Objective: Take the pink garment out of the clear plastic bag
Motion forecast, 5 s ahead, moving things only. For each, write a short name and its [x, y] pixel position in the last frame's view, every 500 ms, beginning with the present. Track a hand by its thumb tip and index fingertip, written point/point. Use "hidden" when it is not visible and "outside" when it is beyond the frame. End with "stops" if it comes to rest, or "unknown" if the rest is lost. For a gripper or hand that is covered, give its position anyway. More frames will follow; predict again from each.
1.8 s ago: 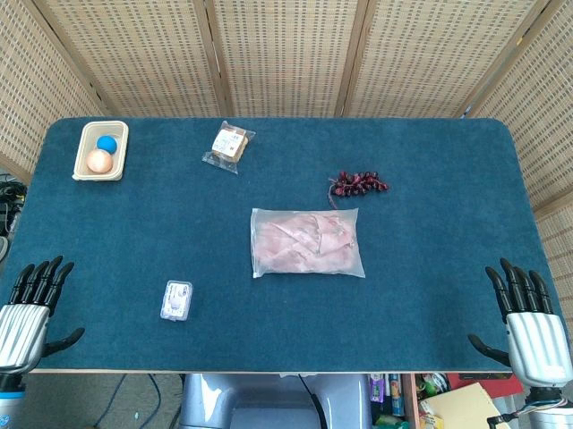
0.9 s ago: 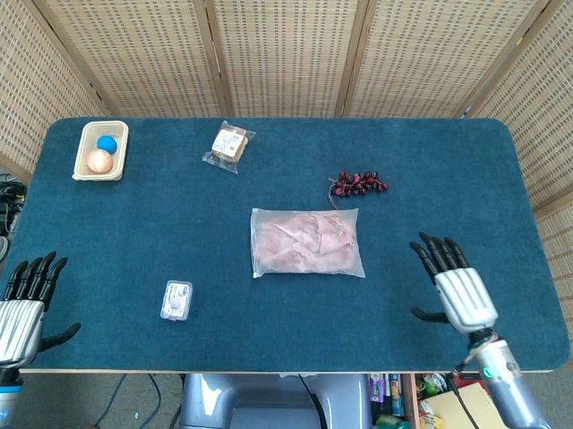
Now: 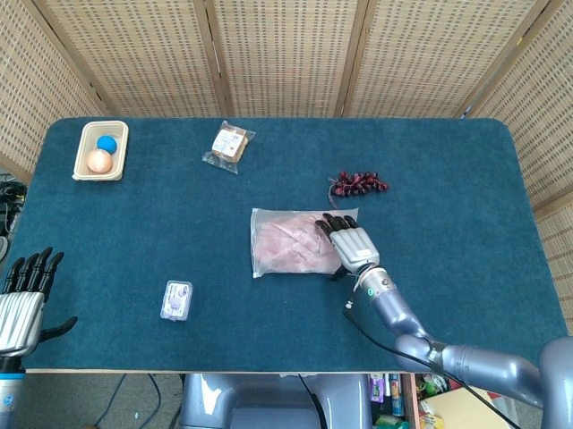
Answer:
pink garment: [305, 243] [305, 243] [299, 245] [282, 254] [266, 258] [255, 260] stops
clear plastic bag: [306, 242] [306, 242] [302, 246] [285, 254] [270, 257] [260, 259] stops
left hand: [76, 317]/[63, 253] [75, 315]/[61, 251] [78, 315]/[64, 250] [98, 295]/[89, 230] [139, 274]/[138, 225] [180, 262]/[186, 226] [198, 265]/[205, 230] [208, 271]/[218, 231] [217, 275]/[228, 230] [216, 270]/[226, 233] [215, 265]/[227, 232]
right hand: [331, 277]/[317, 222] [322, 270]/[312, 215] [318, 265]/[310, 229] [308, 270]/[294, 237] [296, 273]/[279, 239] [286, 275]/[269, 241] [284, 275]/[268, 241] stops

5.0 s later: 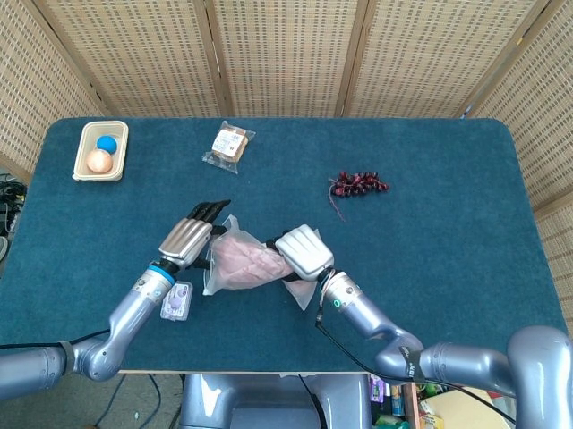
pink garment: [256, 261] [267, 250] [266, 248] [265, 247] [265, 247] [264, 248] [261, 245] [259, 244] [262, 245] stops
clear plastic bag: [259, 261] [267, 250] [265, 248] [264, 247] [264, 247] [264, 248] [262, 246] [260, 245] [263, 246] [267, 247] [270, 248]
left hand: [215, 265]/[227, 232] [221, 254]/[230, 229] [223, 246]/[230, 224] [225, 244]/[232, 223] [226, 246]/[233, 225] [227, 249]/[233, 228] [227, 249]/[233, 228] [226, 249]/[231, 229] [223, 249]/[230, 229] stops
right hand: [282, 279]/[267, 243] [338, 282]/[311, 227] [326, 272]/[334, 248] [302, 277]/[315, 262] [293, 274]/[302, 263] [289, 271]/[296, 262] [283, 266]/[291, 256] [280, 265]/[288, 255] [286, 262]/[293, 253] [289, 261]/[297, 252] [291, 261]/[299, 251]

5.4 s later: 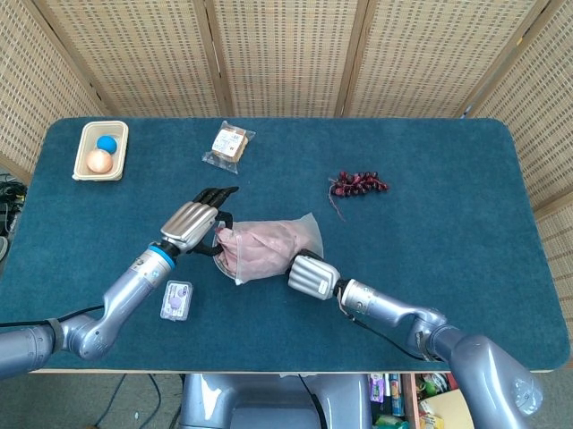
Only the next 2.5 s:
pink garment: [263, 248] [246, 244] [187, 232] [134, 225] [136, 231] [137, 233]
clear plastic bag: [270, 248] [283, 245] [314, 238] [345, 232] [355, 221] [350, 225]
left hand: [221, 247]/[228, 228] [203, 238]/[210, 219] [149, 221]/[154, 199] [98, 211]/[100, 188] [96, 215]/[92, 161] [90, 234]/[81, 162]
right hand: [292, 260]/[300, 251] [307, 259]/[315, 250] [342, 255]/[350, 246] [373, 252]/[381, 244] [386, 246]/[395, 236] [401, 252]/[403, 222]

